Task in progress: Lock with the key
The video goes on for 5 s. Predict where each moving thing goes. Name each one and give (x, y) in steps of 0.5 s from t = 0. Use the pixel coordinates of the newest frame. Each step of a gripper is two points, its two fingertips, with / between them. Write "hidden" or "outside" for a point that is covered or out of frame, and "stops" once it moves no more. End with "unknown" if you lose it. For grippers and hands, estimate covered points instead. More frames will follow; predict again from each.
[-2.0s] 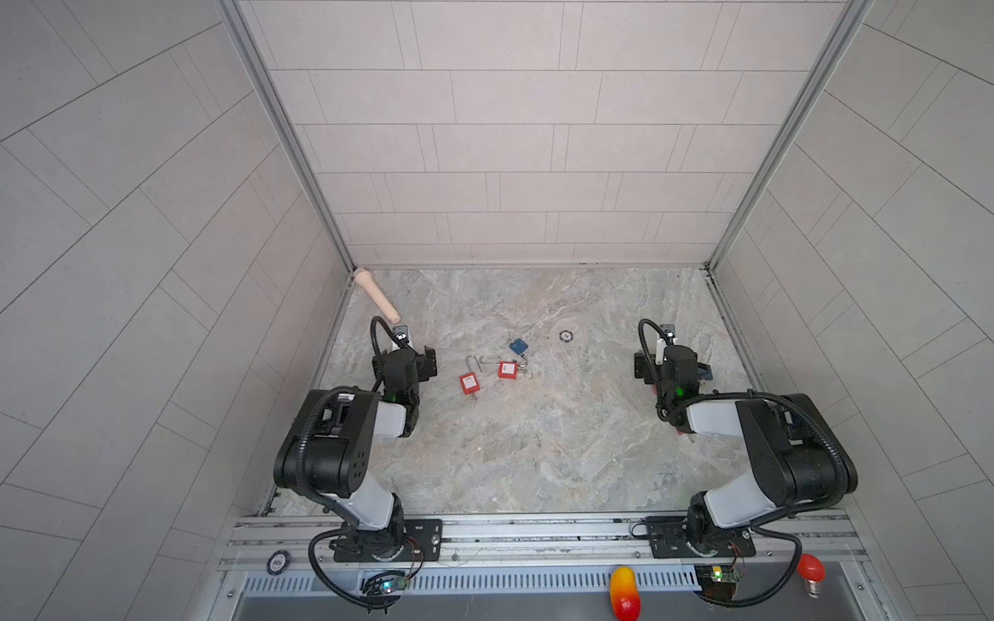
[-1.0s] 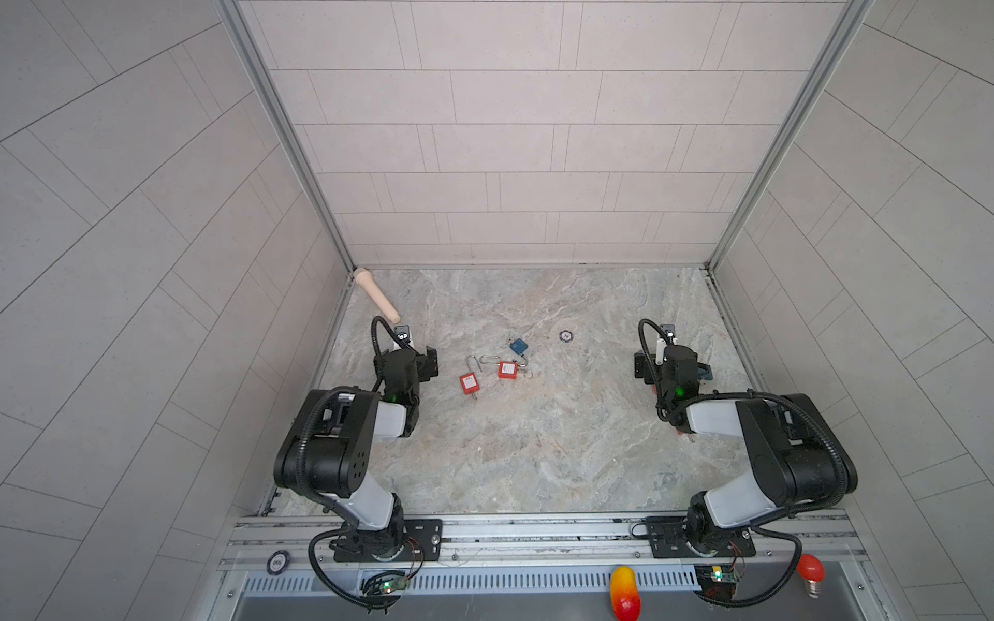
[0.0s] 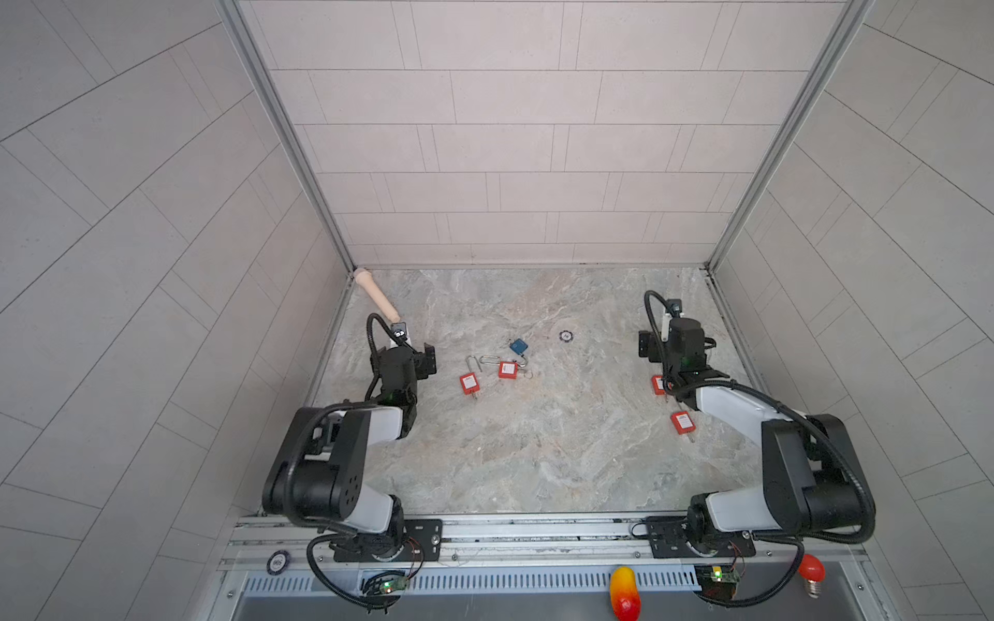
small key: (688, 436) (688, 436) (688, 436) (688, 436) (686, 438) (663, 438) (662, 439) (657, 437) hidden hidden hidden
left gripper: (432, 349)/(433, 369) (453, 327)/(456, 347) (474, 306)/(477, 328) (495, 334)/(497, 357) (494, 337)/(495, 362) (502, 340)/(502, 365) stops
right gripper: (641, 335)/(641, 356) (648, 366)/(647, 387) (652, 391)/(648, 415) (655, 391)/(649, 413) (654, 385)/(651, 407) (645, 391)/(642, 415) (652, 402)/(652, 422) (645, 409)/(650, 427) (609, 411)/(617, 430) (581, 413)/(592, 432) (579, 411)/(590, 432)

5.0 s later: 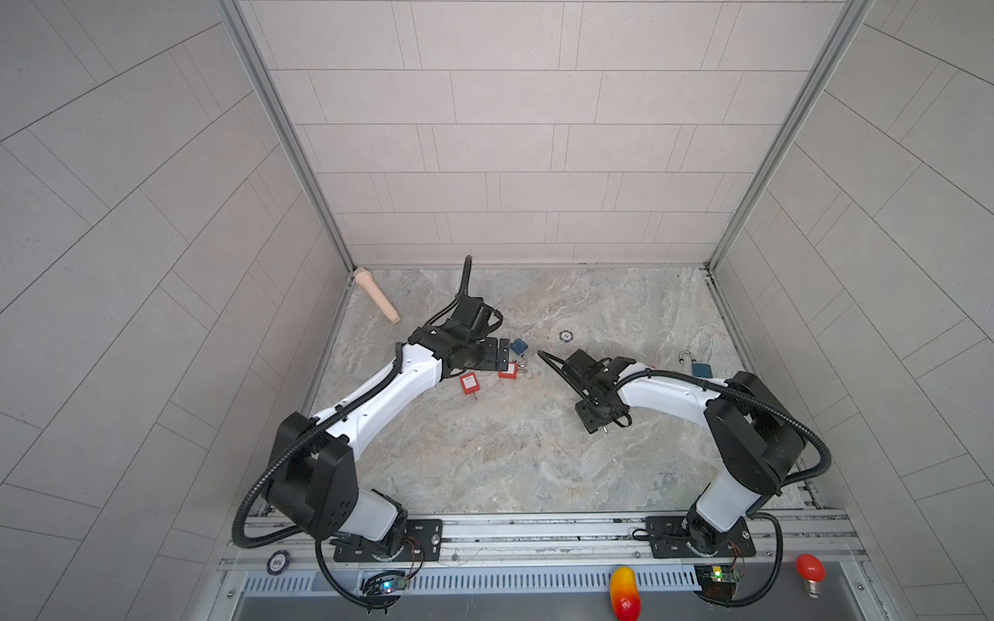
red padlock: hidden hidden (586, 387) (572, 393) (559, 399) (558, 407) (558, 410) (559, 413) (562, 412) (566, 409) (570, 407)
left gripper: (508, 342)/(508, 368) (509, 342)/(508, 369) (517, 368)/(508, 383) (530, 378)/(526, 387) (542, 388)/(545, 391) (539, 383)/(543, 397) (538, 382)/(542, 398) (541, 391)/(543, 399) (545, 394)/(546, 400) (550, 394)/(550, 399) (556, 393)/(556, 399)
right gripper: (579, 411)/(590, 432) (576, 408)/(589, 428) (586, 383)/(581, 396) (575, 390)/(570, 404) (565, 397)/(559, 413) (565, 404)/(559, 420) (566, 407)/(560, 424) (569, 410)/(563, 427) (571, 410)/(565, 424) (576, 406)/(569, 422) (579, 405)/(573, 421)

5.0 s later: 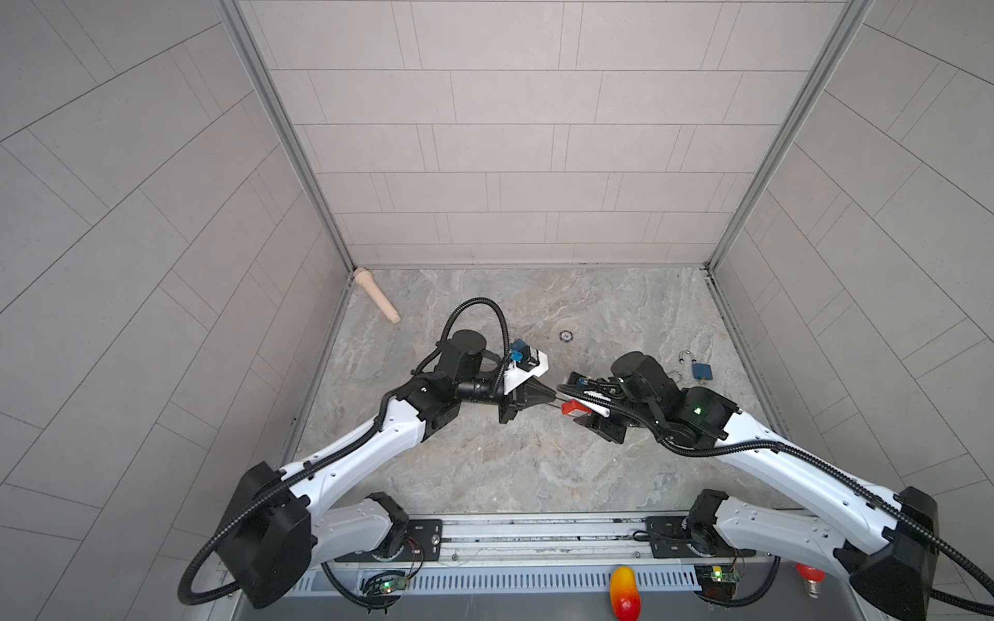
left gripper: (556, 393)/(556, 399) (556, 394)/(556, 401) (553, 387)/(554, 402) (544, 393)/(545, 415) (545, 402)/(545, 418) (548, 405)/(547, 411) (554, 395)/(553, 402) (560, 385)/(559, 392) stops

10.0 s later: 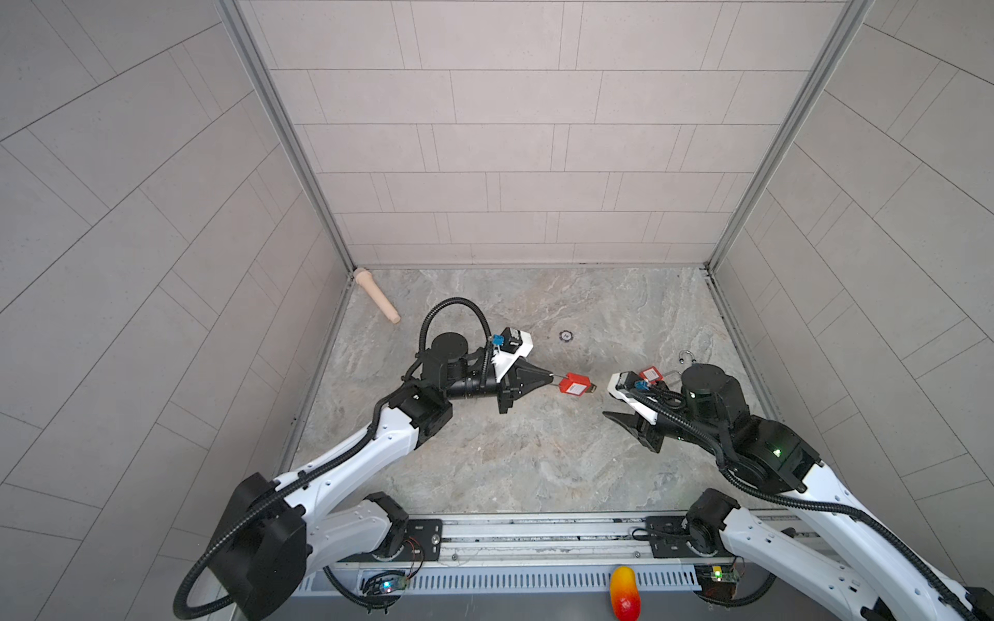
red padlock: (572, 383) (575, 392) (574, 395) (574, 400) (576, 402) (572, 403) (568, 404) (567, 401) (572, 396) stops
small key: (593, 388) (596, 400) (593, 404) (593, 410) (595, 412) (591, 414) (587, 415) (587, 412) stops
right gripper: (612, 391)/(603, 413) (599, 390)/(593, 404) (596, 397)/(590, 406) (595, 405)/(590, 412) stops

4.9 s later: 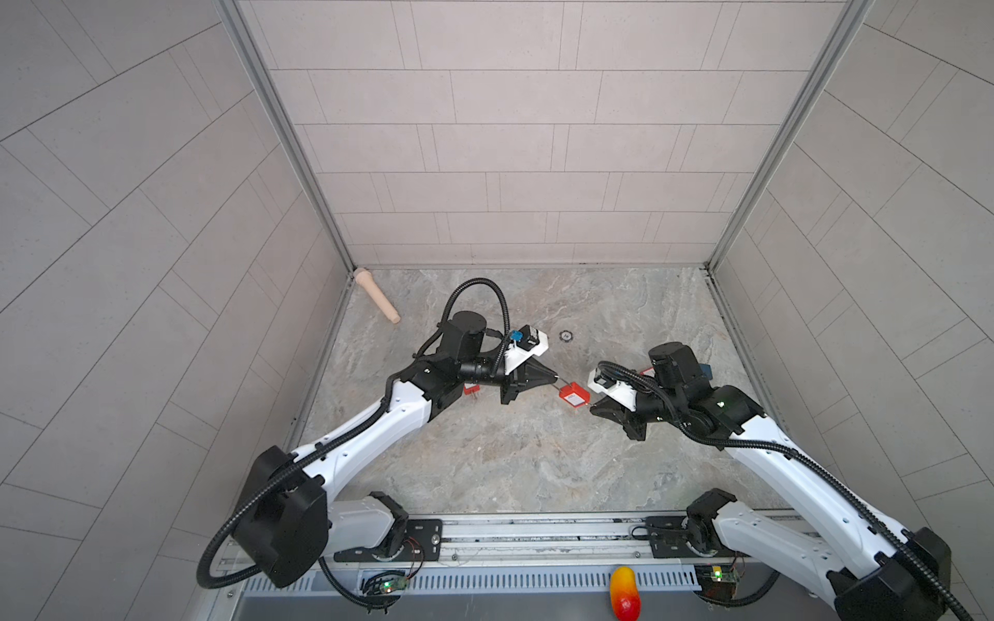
red padlock: (570, 393) (573, 389) (572, 371) (563, 368) (559, 393) (567, 403) stops
left gripper: (558, 374)/(556, 380) (560, 370)/(558, 376) (558, 359)/(557, 365) (552, 358)/(551, 363) (555, 377)/(551, 382) (566, 385)/(560, 388) (576, 385)/(570, 388) (581, 376)/(567, 379) (539, 356)/(527, 367) (514, 366)/(501, 378) (508, 371)/(497, 382)
right gripper: (592, 405)/(590, 411) (594, 404)/(592, 409) (595, 414)/(593, 420) (607, 401)/(606, 406) (623, 385)/(623, 391) (621, 399)/(622, 408) (615, 411)/(617, 422) (606, 410)/(607, 421) (593, 402)/(594, 412) (584, 399)/(587, 409) (591, 375)/(597, 397)

